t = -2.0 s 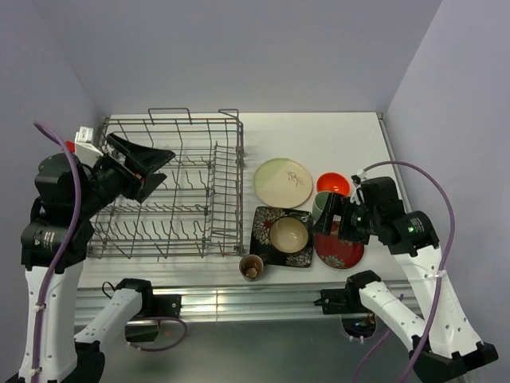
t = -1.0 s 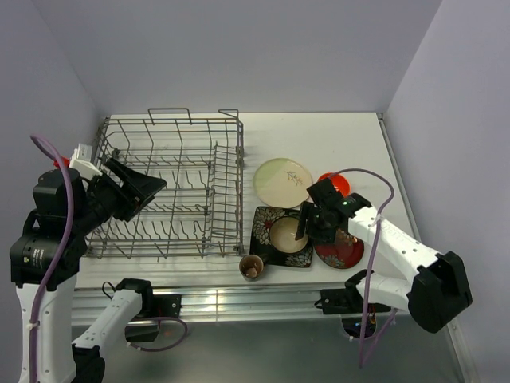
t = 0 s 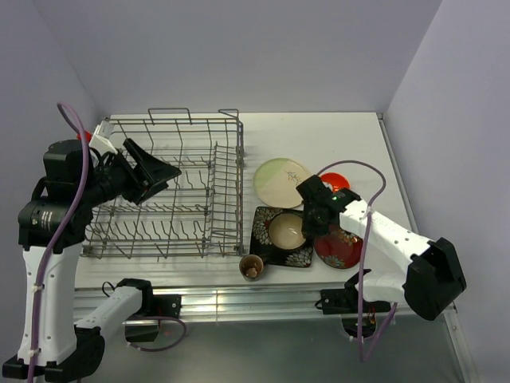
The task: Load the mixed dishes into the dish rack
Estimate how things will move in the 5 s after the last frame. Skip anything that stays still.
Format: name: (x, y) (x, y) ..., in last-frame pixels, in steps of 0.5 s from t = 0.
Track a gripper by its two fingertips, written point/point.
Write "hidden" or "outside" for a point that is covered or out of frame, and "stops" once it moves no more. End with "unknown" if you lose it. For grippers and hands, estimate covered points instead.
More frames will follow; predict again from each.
blue bowl with tan interior: (288, 231) (273, 180) (265, 185) (262, 183) (259, 182) (258, 181) (256, 181) (255, 181) (255, 182) (255, 182) (247, 178)
robot's left gripper: (167, 183)/(179, 169) (207, 178)/(224, 165) (228, 179)/(245, 164) (239, 186)/(257, 171) (248, 190)/(263, 173) (249, 189)/(262, 174) (247, 189)/(260, 174) (243, 189)/(259, 173) (238, 187)/(250, 171) (238, 187)/(248, 172) (232, 184)/(244, 170)
robot's right gripper: (306, 235)/(306, 235) (290, 183)/(291, 183) (281, 187)/(282, 187) (276, 185)/(277, 186) (272, 183)/(273, 183) (271, 182)/(272, 182) (269, 182)/(270, 182) (268, 182)/(269, 182) (269, 182)/(269, 182) (268, 182)/(269, 182) (263, 180)/(268, 180)

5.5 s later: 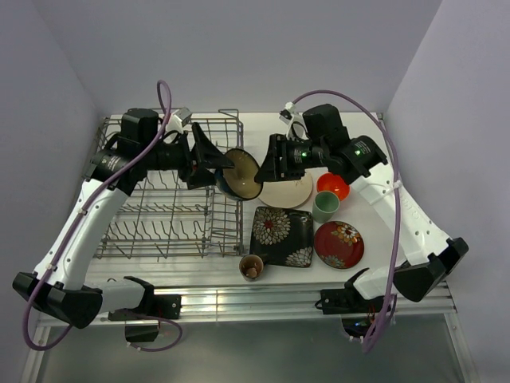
blue bowl with tan interior: (239, 174) (217, 167) (191, 156) (175, 153) (170, 149) (179, 148) (187, 153) (189, 157) (194, 159) (198, 168) (198, 171)
robot's left gripper: (222, 179)/(233, 164) (200, 174)/(212, 159) (173, 160)/(191, 146) (158, 156)/(180, 143) (158, 150)/(181, 142) (169, 146)/(193, 142) (178, 148)/(202, 146) (179, 152)/(203, 151) (184, 152)/(207, 152) (190, 165)/(211, 165) (185, 165)/(212, 163)
robot's right gripper: (255, 178)/(267, 178) (255, 168)/(273, 169) (263, 167)/(281, 169) (266, 179)/(284, 181) (266, 184)/(283, 186) (267, 184)/(285, 185) (269, 185)/(287, 186) (273, 185)/(291, 186) (280, 184)/(298, 187) (290, 188)/(308, 191) (292, 190)/(310, 194)

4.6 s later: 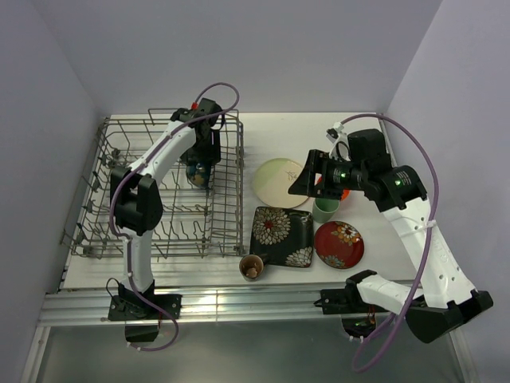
orange bowl: (333, 187) (333, 187) (333, 187) (333, 187) (333, 186) (325, 171) (291, 161) (256, 151) (246, 149) (241, 152) (240, 153)
robot's left gripper: (190, 165)/(211, 165) (183, 163)/(210, 161) (178, 147)/(207, 136) (196, 153)/(224, 147) (198, 150)/(226, 146) (206, 145)/(234, 139) (218, 146)/(239, 135) (224, 159)/(243, 143) (226, 160)/(244, 143) (226, 159)/(243, 142) (227, 161)/(240, 142)
robot's right gripper: (290, 189)/(308, 193) (292, 189)/(311, 193) (334, 166)/(351, 178) (338, 181)/(351, 190) (340, 196)/(346, 200) (349, 159)/(350, 159) (283, 146)/(284, 146) (262, 161)/(264, 161) (252, 159)/(253, 160) (246, 164)/(248, 164) (246, 164)/(247, 164)

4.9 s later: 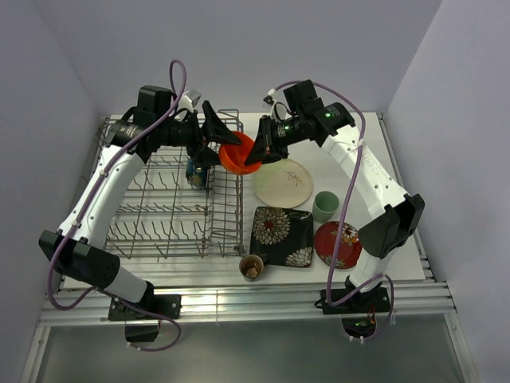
orange bowl: (240, 153) (240, 153) (240, 152) (240, 151) (237, 149) (225, 147) (189, 132) (169, 136) (164, 145) (165, 161) (166, 162)
robot's left gripper: (226, 161)/(240, 142) (227, 161)/(238, 142) (227, 160)/(232, 139) (225, 158)/(231, 139) (223, 155)/(231, 139) (216, 155)/(224, 140) (167, 132)/(183, 119) (154, 137)/(175, 127) (154, 143)/(176, 137) (156, 157)/(178, 154) (158, 155)/(179, 153)
robot's right gripper: (246, 163)/(247, 164) (245, 164)/(246, 164) (245, 163)/(246, 164) (245, 162)/(246, 163) (244, 160)/(247, 161) (240, 154)/(255, 159) (270, 144)/(288, 152) (273, 166)/(290, 172) (272, 168)/(289, 174) stops

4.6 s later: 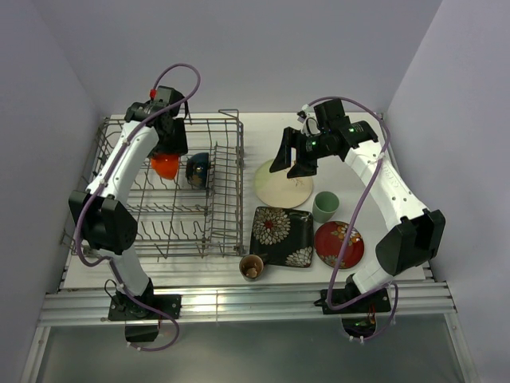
pale green cup: (325, 207) (325, 207) (325, 207) (325, 207) (325, 207) (325, 207) (325, 207) (325, 207) (321, 194) (297, 150) (279, 137)
robot's left gripper: (156, 158)/(178, 155) (159, 155)/(180, 153) (159, 158)/(180, 155) (159, 160)/(180, 157) (152, 161)/(178, 157) (181, 143)/(206, 135) (208, 140)/(230, 132) (212, 142)/(234, 133) (223, 142)/(242, 131) (244, 147)/(255, 129) (252, 149)/(253, 120)
robot's right gripper: (271, 170)/(287, 176) (271, 170)/(287, 176) (271, 171)/(287, 176) (270, 170)/(287, 176) (271, 167)/(287, 173) (304, 176)/(321, 185) (326, 206)/(340, 215) (332, 206)/(340, 210) (336, 204)/(336, 204) (310, 158)/(310, 158) (292, 146)/(292, 146)

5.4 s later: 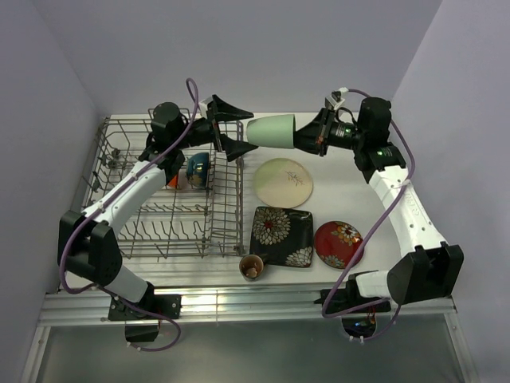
pale green cup: (272, 132) (270, 128) (223, 123) (139, 128) (139, 150) (140, 154) (142, 158) (144, 161) stops
robot's left gripper: (257, 145)/(253, 116) (256, 138)/(253, 120) (191, 104)/(190, 85) (122, 133)/(133, 117) (127, 150)/(140, 138) (128, 146)/(141, 135) (127, 152)/(145, 137) (130, 146)/(151, 126) (166, 154)/(187, 133) (166, 154)/(187, 132) (165, 160)/(186, 138)
robot's right gripper: (284, 140)/(284, 140) (280, 136)/(280, 137) (288, 142)/(300, 159) (291, 163)/(307, 176) (290, 166)/(306, 179) (291, 166)/(308, 179) (294, 162)/(310, 175) (270, 192)/(291, 196) (277, 252)/(292, 251) (266, 260)/(283, 262) (255, 265)/(270, 269)

